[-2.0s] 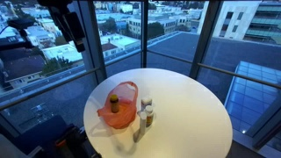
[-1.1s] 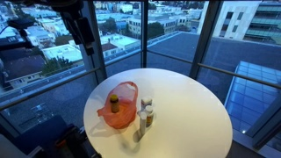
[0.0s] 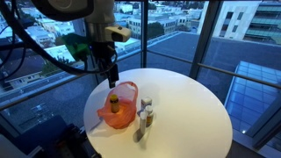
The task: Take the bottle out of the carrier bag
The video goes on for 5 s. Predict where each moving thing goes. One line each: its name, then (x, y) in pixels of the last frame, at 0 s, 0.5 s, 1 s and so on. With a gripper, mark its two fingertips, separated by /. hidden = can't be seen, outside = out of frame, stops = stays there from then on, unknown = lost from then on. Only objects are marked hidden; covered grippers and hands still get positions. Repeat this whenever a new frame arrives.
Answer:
gripper: (111, 88)/(103, 76) (112, 91)/(103, 80) (114, 92)/(105, 81) (119, 95)/(109, 85) (119, 99)/(110, 90) (118, 102)/(109, 93) (119, 102)/(110, 94) stops

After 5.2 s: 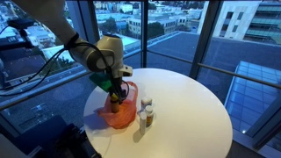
dark bottle with yellow cap: (115, 104) (118, 103) (121, 98) (127, 96) (136, 97) (145, 103) (148, 118) (145, 130) (143, 137) (141, 144) (141, 146)
gripper: (120, 104)/(112, 97) (120, 102)/(115, 99) (122, 96)/(118, 93) (127, 92)/(122, 89) (137, 94)/(132, 89) (148, 101)/(143, 95) (151, 116)/(146, 108) (144, 133)/(141, 123) (141, 143)/(138, 134) (141, 147)/(138, 137) (143, 148)/(137, 131)

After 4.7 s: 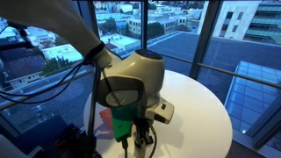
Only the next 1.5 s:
gripper: (142, 147)/(139, 137) (144, 146)/(136, 127) (140, 133)/(131, 117) (131, 118)/(121, 104)

